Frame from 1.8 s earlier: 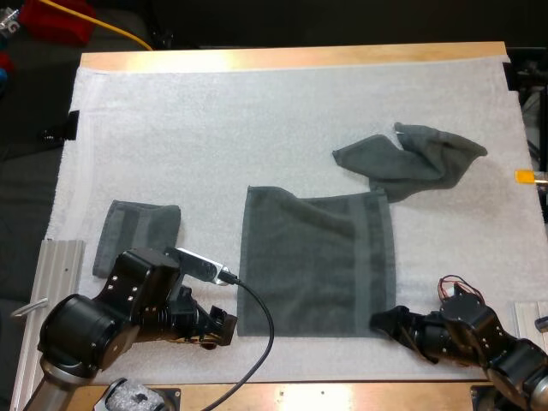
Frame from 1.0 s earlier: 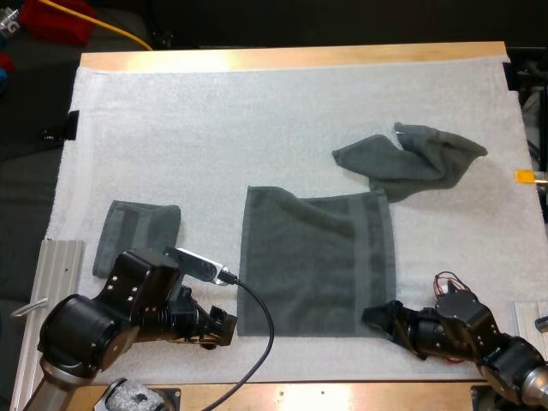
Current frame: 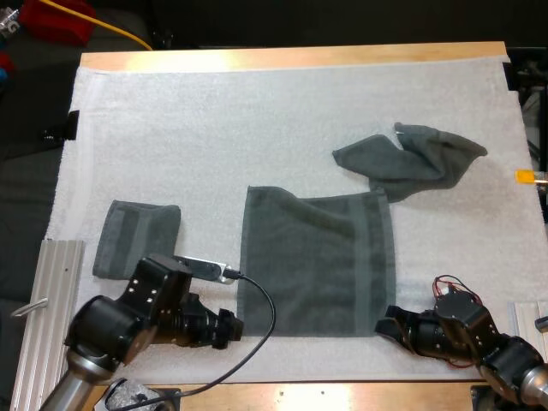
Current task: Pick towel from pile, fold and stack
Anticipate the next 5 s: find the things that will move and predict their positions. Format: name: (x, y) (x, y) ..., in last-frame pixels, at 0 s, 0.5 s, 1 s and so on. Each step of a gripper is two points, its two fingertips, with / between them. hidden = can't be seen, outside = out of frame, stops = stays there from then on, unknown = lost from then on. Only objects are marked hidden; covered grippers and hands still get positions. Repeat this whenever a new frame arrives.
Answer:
striped dark gray towel: (317, 265) (317, 265) (317, 265) (317, 265) (317, 265) (317, 265) (317, 265) (317, 265) (317, 266) (318, 269) (316, 279)
robot's left gripper: (209, 321)/(246, 321) (225, 334)/(255, 322) (228, 324)/(253, 309) (235, 328)/(261, 314) (243, 330)/(267, 316) (248, 330)/(270, 315) (250, 332)/(260, 326) (250, 328)/(256, 324) (254, 329)/(254, 329) (259, 337)/(260, 337) (244, 339)/(245, 339)
robot's right gripper: (381, 323)/(382, 323) (380, 324)/(381, 325) (379, 325)/(381, 325) (379, 325)/(380, 326) (379, 325)/(380, 326) (379, 326)/(380, 326) (379, 326)/(380, 326) (379, 326)/(380, 326) (377, 326)/(378, 326) (380, 329)/(382, 329) (389, 336)/(391, 336)

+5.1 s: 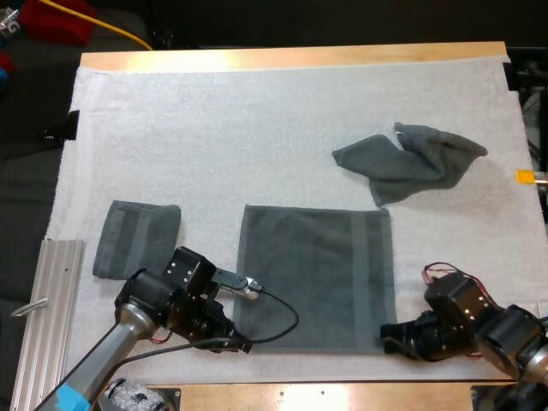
striped dark gray towel: (316, 281) (314, 291) (314, 281) (314, 271) (316, 263) (316, 259) stops
robot's left gripper: (242, 341)/(243, 341) (239, 346)/(240, 346) (257, 333)/(257, 333) (262, 281)/(263, 281) (264, 250)/(264, 249) (263, 236)/(263, 236) (259, 226)/(259, 226) (246, 223)/(276, 223) (255, 232)/(282, 233) (253, 230)/(280, 234) (241, 238)/(269, 246)
robot's right gripper: (389, 341)/(390, 341) (382, 352)/(384, 352) (379, 315)/(380, 315) (373, 291)/(375, 291) (378, 265)/(380, 266) (378, 253)/(379, 254) (386, 246)/(387, 246) (376, 234)/(393, 243) (365, 240)/(394, 247) (375, 260)/(409, 261) (386, 273)/(421, 274)

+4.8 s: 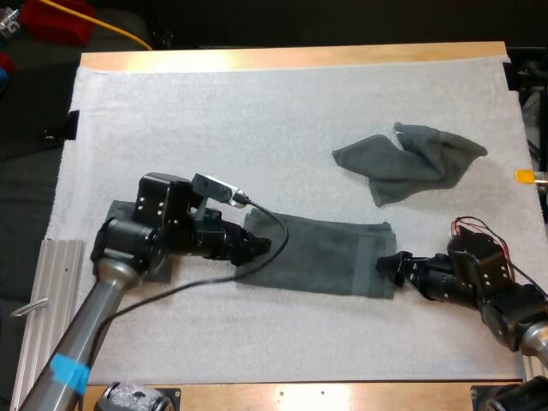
robot's left gripper: (246, 231)/(274, 238) (233, 255)/(262, 263) (231, 262)/(260, 270) (235, 264)/(262, 272) stops
robot's right gripper: (381, 266)/(415, 266) (392, 273)/(430, 273) (401, 265)/(443, 261) (383, 272)/(420, 265) (373, 264)/(405, 264) (364, 260)/(388, 266) (360, 263)/(383, 269) (369, 266)/(377, 268) (382, 261)/(383, 261) (380, 268)/(398, 271) (388, 257)/(422, 259)

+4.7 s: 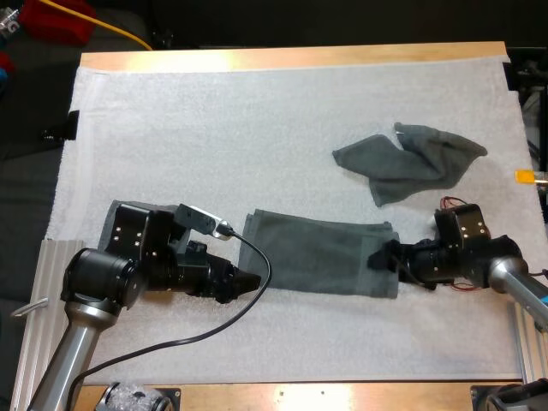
striped dark gray towel: (319, 255) (319, 255) (318, 256) (318, 256) (336, 253) (355, 251) (362, 250) (351, 251) (340, 252) stops
robot's right gripper: (375, 263)/(404, 266) (388, 257)/(423, 258) (370, 257)/(400, 262) (349, 264)/(376, 268) (377, 262)/(379, 262) (427, 244)/(429, 243) (389, 243)/(391, 243) (340, 251)/(342, 250) (315, 249)/(335, 248) (288, 266)/(313, 263) (318, 254)/(349, 239)

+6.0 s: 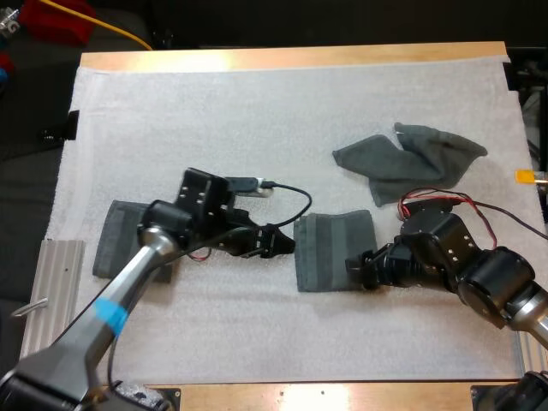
striped dark gray towel: (337, 253) (337, 253) (337, 253) (339, 252) (340, 251) (282, 240) (209, 226) (179, 229) (160, 236) (141, 242) (140, 242)
robot's left gripper: (273, 243)/(300, 240) (282, 253)/(309, 245) (294, 254)/(319, 246) (316, 264)/(343, 257) (335, 266)/(345, 263) (297, 242)/(299, 242) (214, 226)/(217, 226) (168, 230)/(171, 230) (142, 226)/(150, 226) (125, 239)/(134, 240) (89, 232)/(124, 235)

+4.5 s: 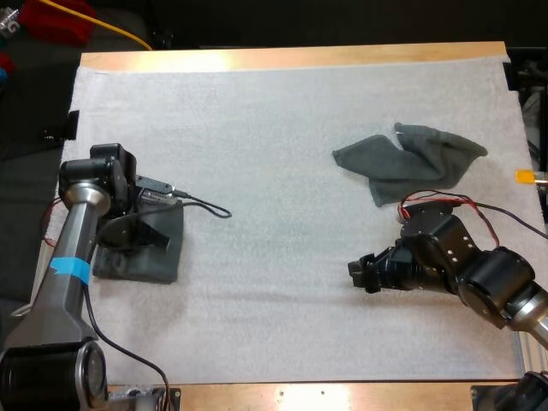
robot's left gripper: (125, 239)/(134, 240) (89, 232)/(124, 235) (101, 220)/(141, 219) (133, 198)/(170, 193) (141, 211)/(176, 206) (144, 216)/(178, 211) (130, 229)/(167, 224) (134, 244)/(170, 239) (131, 229)/(168, 224) (123, 217)/(162, 212) (124, 222)/(164, 219)
robot's right gripper: (352, 267)/(386, 246) (353, 268)/(386, 246) (351, 269)/(385, 247) (339, 267)/(369, 244) (337, 270)/(367, 246) (337, 270)/(367, 247) (335, 272)/(364, 249) (335, 272)/(364, 249) (333, 269)/(362, 245) (340, 250)/(373, 226) (392, 236)/(429, 218)

